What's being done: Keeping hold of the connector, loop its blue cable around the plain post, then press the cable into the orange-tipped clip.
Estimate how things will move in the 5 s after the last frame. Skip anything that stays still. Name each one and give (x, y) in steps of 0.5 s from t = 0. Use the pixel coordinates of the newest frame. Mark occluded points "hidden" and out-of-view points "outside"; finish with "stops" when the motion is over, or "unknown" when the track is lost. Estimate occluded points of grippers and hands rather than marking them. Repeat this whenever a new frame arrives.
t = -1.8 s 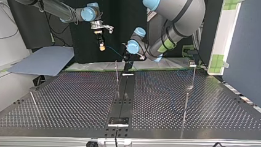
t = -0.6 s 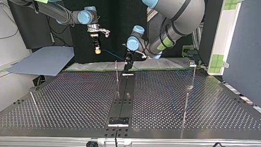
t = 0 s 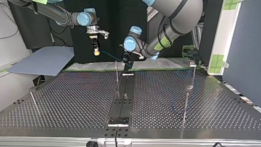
robot's left gripper: (123, 65) (123, 64) (124, 66) (124, 67) (125, 67) (126, 66) (126, 66) (128, 66) (129, 67) (131, 65) (127, 60)
robot's right gripper: (97, 53) (96, 54) (96, 55) (95, 57) (95, 58) (94, 60) stops

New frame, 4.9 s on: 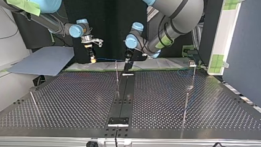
robot's left gripper: (128, 61) (123, 58) (120, 56) (120, 56) (124, 57) (125, 57) (127, 56) (128, 55) (128, 56) (128, 62) (122, 69)
robot's right gripper: (94, 60) (94, 60) (94, 60) (94, 60) (94, 55) (95, 55) (98, 52) (101, 51) stops

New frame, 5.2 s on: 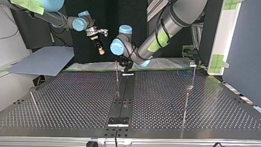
blue cable with connector: (163, 85) (164, 81) stops
robot's left gripper: (124, 69) (129, 68) (131, 67) (130, 67) (133, 68) (133, 64) (130, 66) (132, 62) (130, 61) (131, 64) (130, 65)

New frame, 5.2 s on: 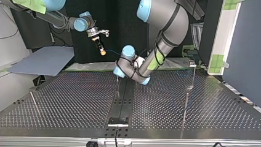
robot's left gripper: (131, 64) (130, 61) (134, 56) (134, 57) (134, 57) (133, 59) (134, 63) (133, 64) (132, 58) (128, 59) (126, 62)
robot's right gripper: (103, 53) (104, 52) (104, 53) (104, 53) (104, 53) (104, 53) (102, 54) (99, 55) (98, 56) (98, 56) (96, 56)

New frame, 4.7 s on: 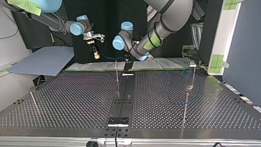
robot's left gripper: (127, 61) (127, 61) (126, 62) (127, 63) (127, 63) (128, 63) (128, 65) (128, 67) (128, 69) (127, 71) (127, 72)
robot's right gripper: (97, 56) (96, 56) (96, 56) (96, 56) (96, 57) (96, 57) (97, 57) (96, 58) (96, 59) (94, 62) (93, 63)

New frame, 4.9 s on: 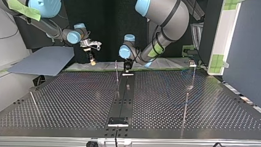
robot's left gripper: (127, 72) (126, 71) (123, 69) (123, 63) (122, 63) (117, 60) (118, 61) (119, 61) (119, 61) (119, 61) (124, 63)

